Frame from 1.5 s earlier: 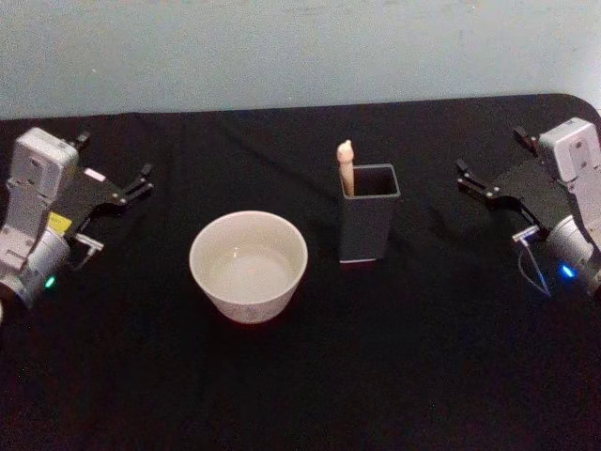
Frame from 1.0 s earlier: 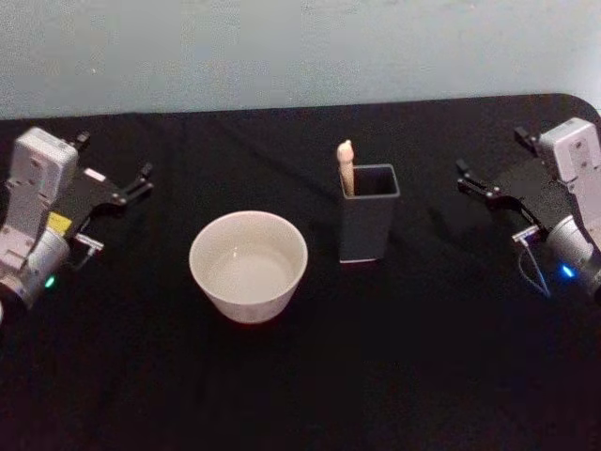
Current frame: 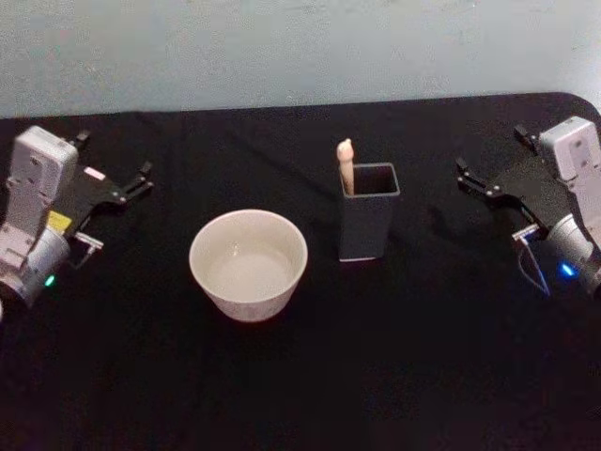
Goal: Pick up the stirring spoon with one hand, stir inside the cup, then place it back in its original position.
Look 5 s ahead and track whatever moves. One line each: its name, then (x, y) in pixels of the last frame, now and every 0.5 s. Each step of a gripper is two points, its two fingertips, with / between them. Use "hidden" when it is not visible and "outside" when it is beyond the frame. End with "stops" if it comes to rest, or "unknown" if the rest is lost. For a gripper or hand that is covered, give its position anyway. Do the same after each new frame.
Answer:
robot's right gripper: (462, 158)/(517, 127) (462, 158)/(517, 127) (462, 158)/(517, 127) (460, 147)/(517, 117) (446, 119)/(502, 90) (396, 154)/(442, 118) (363, 172)/(404, 133) (338, 171)/(378, 133) (326, 167)/(366, 131) stops

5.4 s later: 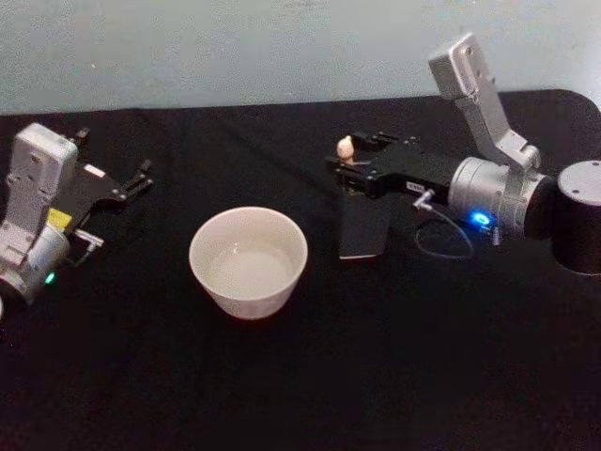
metal spoon with beige handle: (348, 189) (352, 181) (352, 181) (355, 167) (363, 122) (367, 88) (333, 96) (301, 122) (284, 162) (267, 202) (262, 218)
robot's right gripper: (331, 159)/(355, 137) (341, 152)/(349, 145) (342, 152)/(349, 145) (348, 133)/(355, 127) (362, 80)/(371, 74) (370, 38)/(380, 31) (340, 39)/(350, 31) (285, 86)/(295, 78) (261, 143)/(269, 134) (258, 177)/(265, 167) (256, 187)/(263, 177)

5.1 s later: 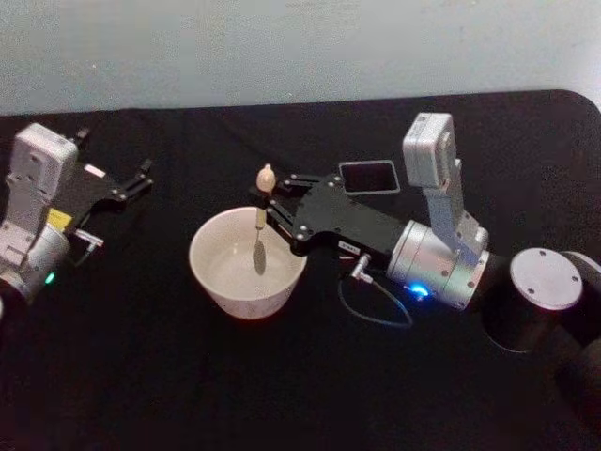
metal spoon with beige handle: (262, 219) (260, 226) (259, 231) (259, 231) (263, 233) (271, 239) (276, 248) (267, 250) (260, 239) (252, 228) (262, 233)
robot's right gripper: (255, 189)/(263, 179) (251, 197)/(259, 188) (252, 202)/(259, 192) (252, 201)/(259, 191) (253, 203)/(260, 194) (263, 203)/(271, 194) (273, 213)/(280, 204) (256, 234)/(262, 224) (237, 220)/(244, 210) (246, 200)/(254, 191) (273, 193)/(281, 184)

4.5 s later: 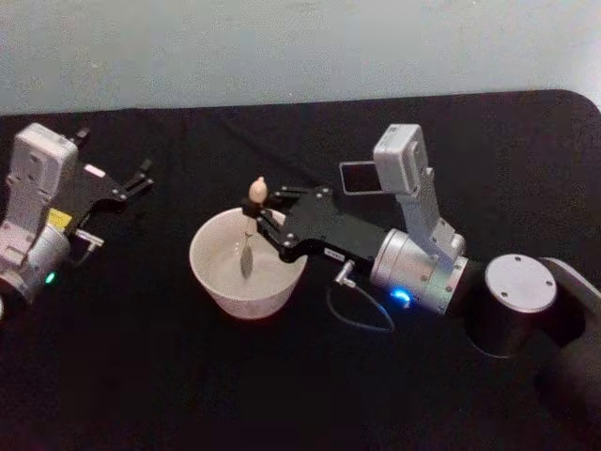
metal spoon with beige handle: (252, 227) (262, 233) (273, 239) (248, 245) (247, 225) (265, 226) (283, 228) (274, 245) (250, 246) (245, 230) (258, 221)
robot's right gripper: (248, 199)/(256, 190) (274, 193)/(282, 185) (269, 211)/(276, 202) (243, 216)/(250, 207) (244, 195)/(251, 186) (271, 183)/(279, 174) (284, 191)/(291, 183) (272, 213)/(279, 204) (245, 215)/(253, 206) (240, 199)/(247, 190) (256, 192)/(264, 183)

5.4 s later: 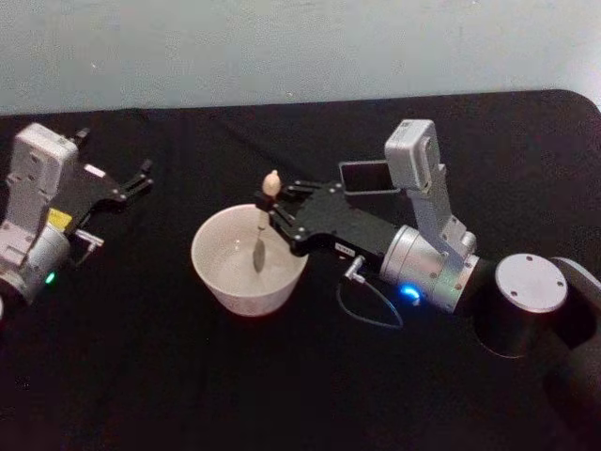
metal spoon with beige handle: (264, 221) (278, 174) (292, 128) (334, 98) (363, 111) (376, 119) (377, 132) (375, 155) (368, 181) (364, 192) (357, 194)
robot's right gripper: (260, 193)/(268, 184) (266, 156)/(274, 148) (282, 97)/(291, 88) (344, 61)/(354, 54) (376, 77)/(386, 70) (382, 83)/(392, 76) (381, 97)/(391, 90) (377, 124)/(387, 117) (367, 154)/(376, 148) (362, 166)/(372, 160) (360, 166)/(374, 157)

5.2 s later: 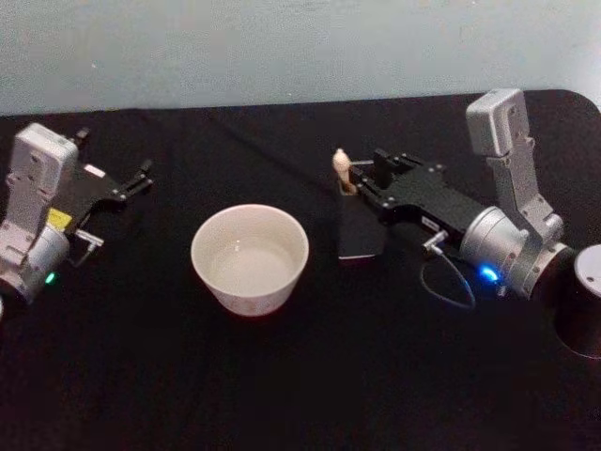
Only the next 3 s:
robot's right gripper: (356, 168)/(377, 154) (344, 176)/(388, 146) (342, 164)/(391, 131) (408, 97)/(467, 80) (414, 145)/(470, 129) (412, 151)/(467, 134) (412, 150)/(467, 133)

